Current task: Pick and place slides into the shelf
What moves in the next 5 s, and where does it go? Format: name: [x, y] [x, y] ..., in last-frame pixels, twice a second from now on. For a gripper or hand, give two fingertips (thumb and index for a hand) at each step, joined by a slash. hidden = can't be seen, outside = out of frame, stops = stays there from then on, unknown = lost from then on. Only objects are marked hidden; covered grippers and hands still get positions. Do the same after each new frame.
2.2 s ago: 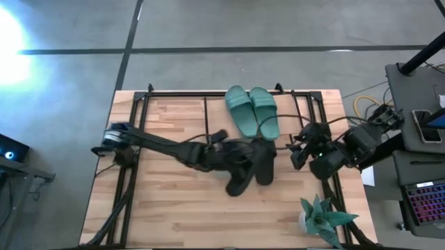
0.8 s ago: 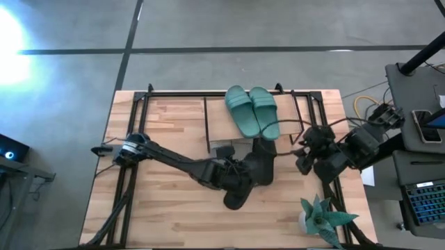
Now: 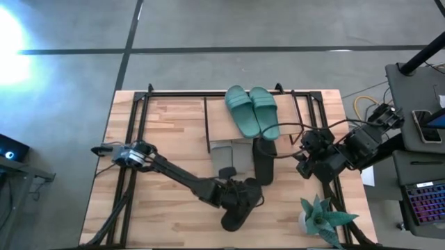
black slide sandal: [241, 205] [242, 209] [243, 214] stops
robot's left gripper: [244, 186]/[244, 187] [243, 188]/[245, 199] [230, 186]/[231, 200] [194, 174]/[199, 187] [189, 180]/[193, 193] [183, 175]/[187, 187] [177, 163]/[181, 174] [175, 172]/[174, 185] [170, 168]/[167, 180] stops
robot's right gripper: [294, 156]/[300, 148] [290, 174]/[295, 165] [289, 187]/[292, 178] [267, 209]/[269, 201] [259, 200]/[260, 194] [255, 195]/[258, 187] [246, 204]/[251, 196] [232, 205]/[238, 197] [237, 212]/[242, 204] [242, 219]/[247, 211] [244, 216]/[249, 208]

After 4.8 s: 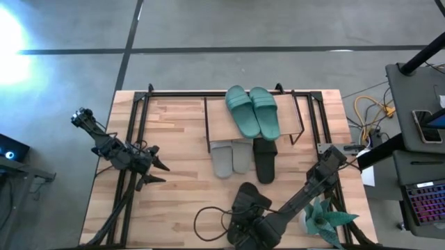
black slide sandal: [243, 214] [243, 214] [242, 212] [245, 208] [245, 221] [253, 234] [265, 228] [273, 209] [281, 192] [282, 185] [283, 178]
robot's right gripper: [243, 217]/[248, 209] [243, 211]/[247, 203] [243, 208]/[246, 200] [248, 194]/[248, 194] [250, 204]/[250, 204] [259, 216]/[259, 216] [276, 209]/[276, 209] [292, 188]/[292, 188] [286, 175]/[286, 174] [286, 165]/[286, 164] [288, 156]/[288, 156]

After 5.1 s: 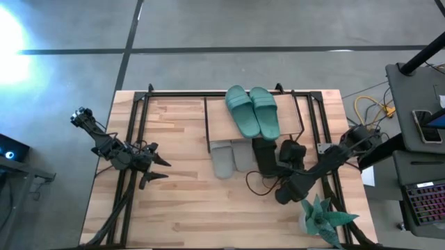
black slide sandal: [284, 177] [283, 171] [283, 167] [284, 168] [284, 168] [284, 169] [284, 168] [284, 161] [284, 156] [283, 152] [283, 150]
black slide sandal: [265, 154] [262, 153] [261, 152] [261, 152] [261, 152] [261, 152] [261, 152] [261, 152] [261, 151] [261, 147] [261, 145]
robot's left gripper: [171, 167]/[168, 176] [171, 163]/[170, 172] [171, 158]/[171, 168] stops
robot's right gripper: [290, 155]/[290, 155] [286, 159]/[286, 159] [282, 156]/[282, 154] [287, 165]/[288, 159] [293, 171]/[295, 165] [287, 199]/[287, 199] [287, 206]/[287, 206] [292, 197]/[292, 197] [289, 176]/[289, 176] [293, 177]/[293, 177] [261, 196]/[263, 195]

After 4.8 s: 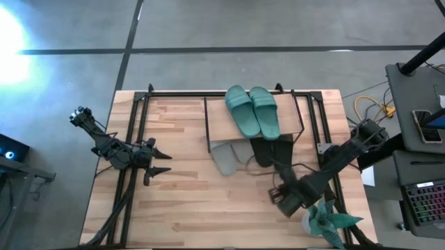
robot's left gripper: [172, 159]/[171, 169] [172, 159]/[170, 165] [168, 145]/[165, 148] [172, 147]/[172, 151] [177, 154]/[177, 154] [188, 156]/[188, 156] [202, 146]/[202, 146] [212, 142]/[212, 142] [210, 130]/[210, 130] [198, 128]/[198, 128] [184, 128]/[184, 128]
robot's right gripper: [282, 188]/[284, 188] [255, 193]/[256, 193] [260, 190]/[261, 189] [266, 186]/[267, 186] [265, 184]/[266, 183] [265, 182]/[266, 182] [266, 183]/[268, 183] [268, 182]/[269, 182] [266, 181]/[268, 181] [253, 192]/[254, 192] [233, 178]/[235, 177]

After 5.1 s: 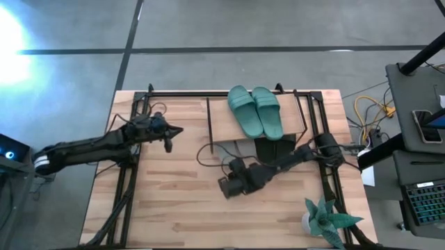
black slide sandal: [264, 142] [264, 142] [264, 142] [264, 142] [264, 142] [264, 142] [264, 142] [264, 142] [264, 140] [262, 133] [260, 126]
gray slide sandal: [225, 145] [224, 140] [223, 136] stops
gray slide sandal: [245, 139] [245, 138] [245, 138] [245, 138] [245, 137] [244, 134] [242, 128] stops
robot's right gripper: [232, 174]/[233, 174] [227, 162]/[228, 161] [220, 156]/[221, 155] [238, 167]/[239, 166] [247, 161]/[248, 160] [249, 155]/[251, 154] [239, 154]/[240, 153] [263, 170]/[264, 169] [270, 164]/[271, 164] [261, 152]/[262, 152] [260, 156]/[261, 155]

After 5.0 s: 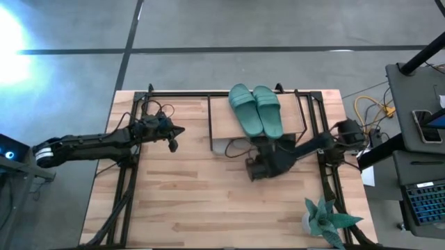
black slide sandal: [284, 149] [284, 149] [284, 144] [284, 133] [282, 128] stops
human hand: outside outside outside outside outside outside outside [292, 235]/[303, 226] [280, 204]/[292, 196] [277, 203]/[289, 194] [276, 210]/[288, 202]
robot's left gripper: [185, 128]/[185, 128] [185, 127]/[185, 127] [185, 128]/[185, 128] [186, 129]/[186, 129] [187, 129]/[187, 129] [187, 128]/[187, 128] [189, 127]/[189, 127] [195, 132]/[195, 132] [202, 143]/[202, 143] [202, 162]/[202, 162] [207, 172]/[207, 172]
robot's right gripper: [260, 156]/[261, 155] [280, 173]/[282, 173] [285, 172]/[287, 172] [290, 156]/[291, 156] [286, 154]/[287, 154] [282, 151]/[284, 151] [285, 113]/[286, 113] [277, 60]/[278, 61] [263, 50]/[264, 50] [264, 74]/[265, 74] [265, 82]/[267, 81]

